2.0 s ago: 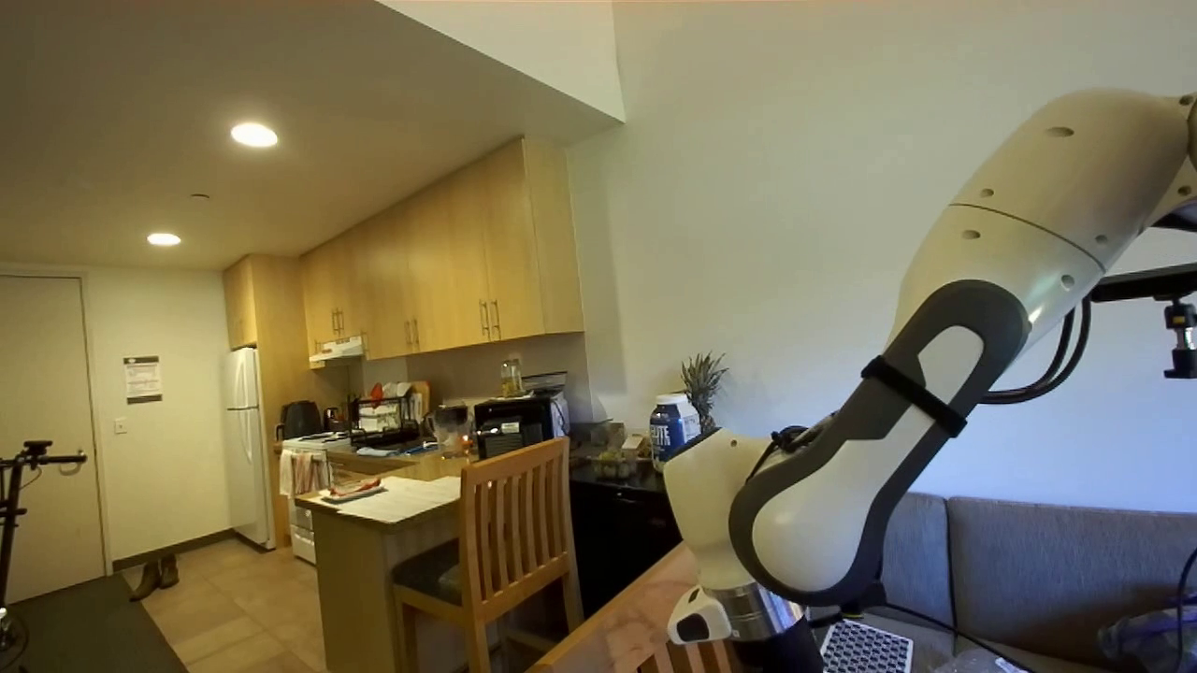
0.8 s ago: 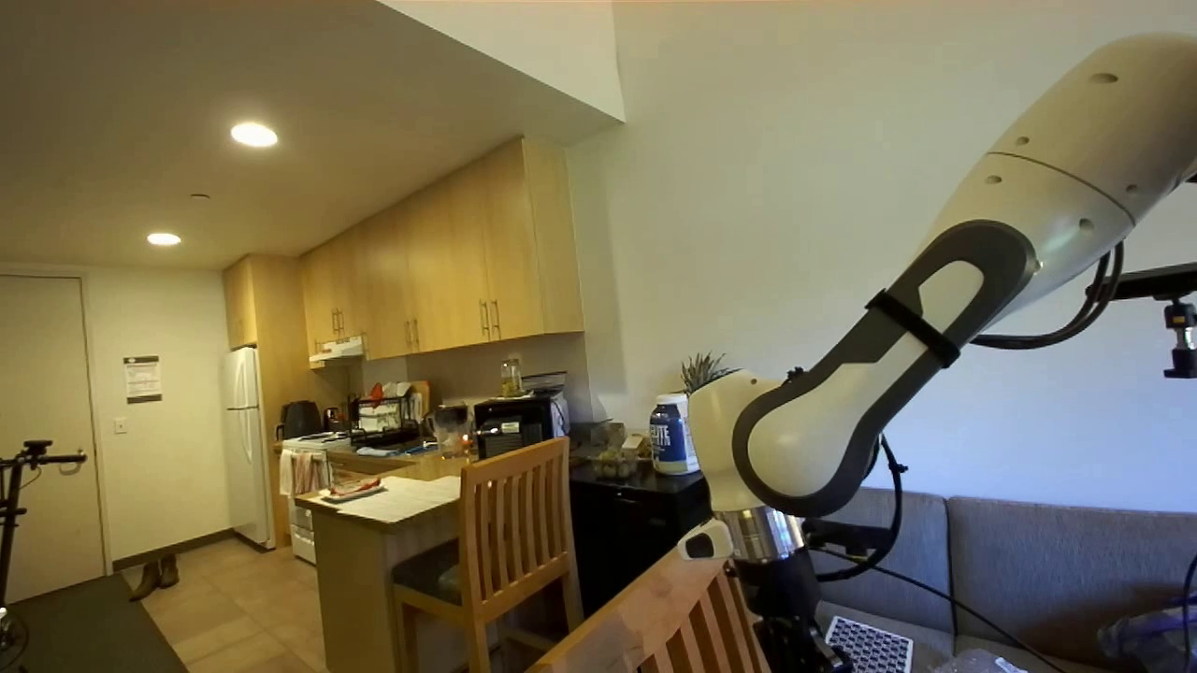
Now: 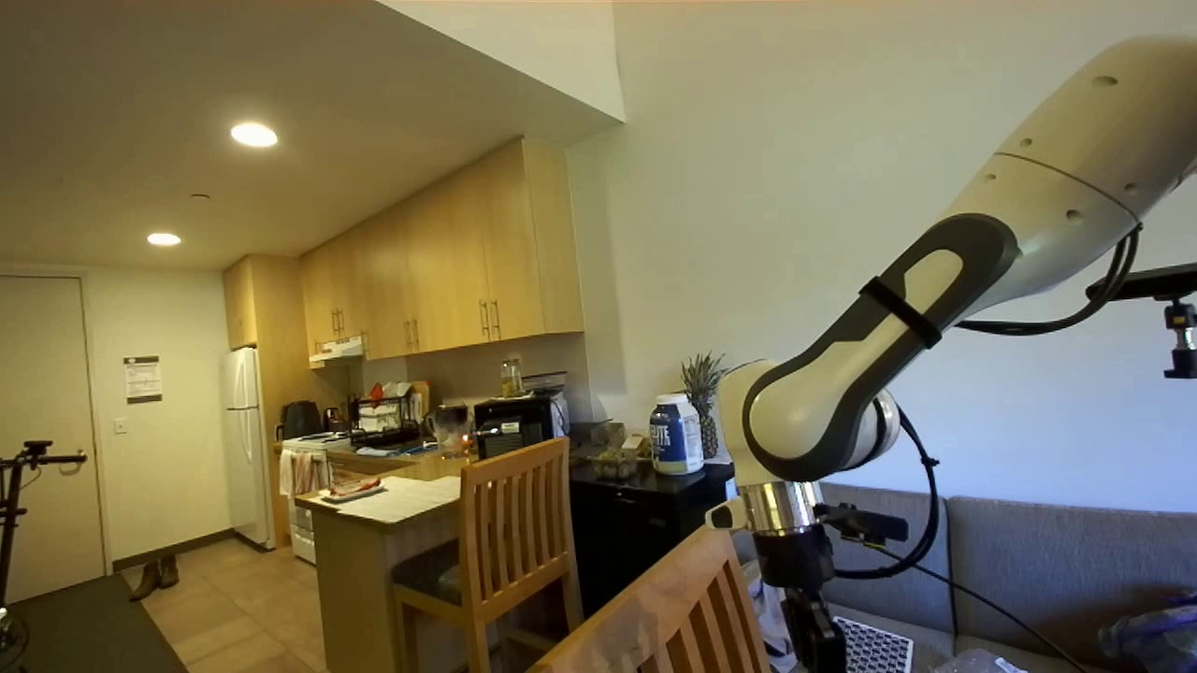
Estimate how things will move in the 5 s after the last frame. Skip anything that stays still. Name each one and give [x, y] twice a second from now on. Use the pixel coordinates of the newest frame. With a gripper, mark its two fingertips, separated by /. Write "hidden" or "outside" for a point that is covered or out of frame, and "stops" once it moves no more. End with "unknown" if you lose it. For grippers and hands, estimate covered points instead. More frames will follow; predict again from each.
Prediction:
black glove: hidden hidden hidden hidden hidden hidden hidden hidden [773, 657] [761, 630] [772, 615]
gripper: outside outside outside outside outside outside outside outside [780, 637]/[781, 640] [768, 590]/[767, 593] [792, 584]/[792, 586]

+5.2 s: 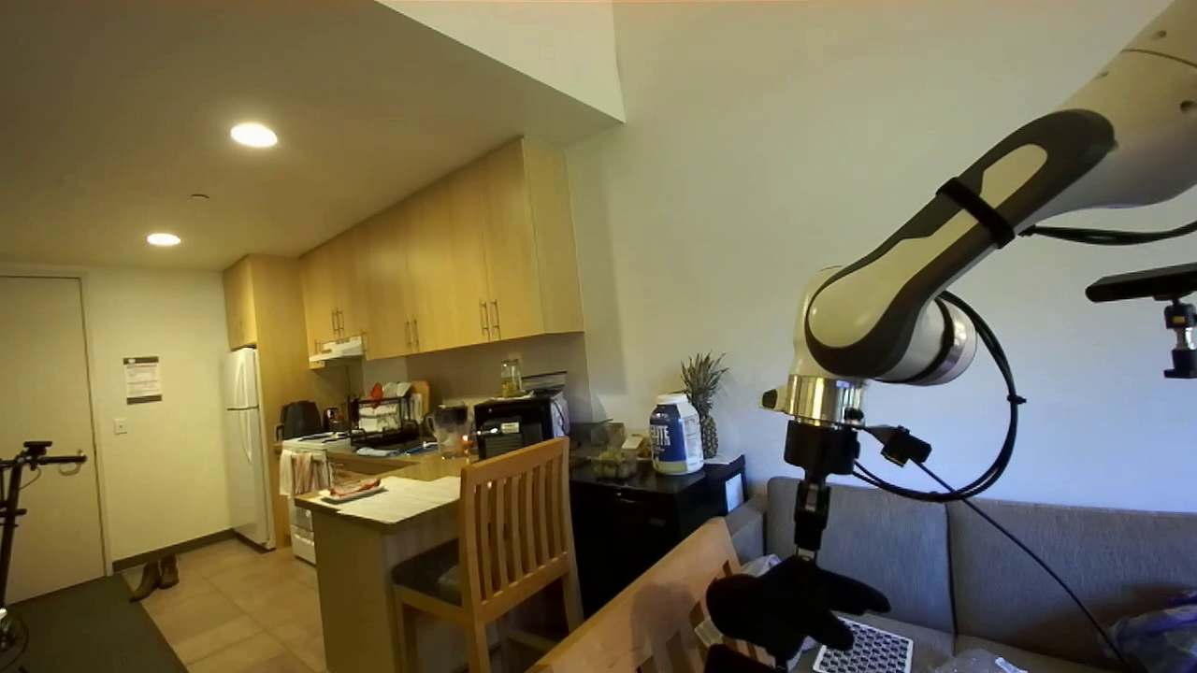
black glove: [784, 613] [789, 603] [807, 614] [826, 627] [838, 641] [824, 653] [810, 664] [796, 668] [788, 670] hidden hidden
gripper: [803, 578]/[803, 580] [809, 564]/[807, 565] [814, 569]/[811, 570] [839, 590]/[836, 592] [853, 614]/[850, 616] [862, 648]/[859, 650] outside [807, 670]/[804, 671] outside outside outside

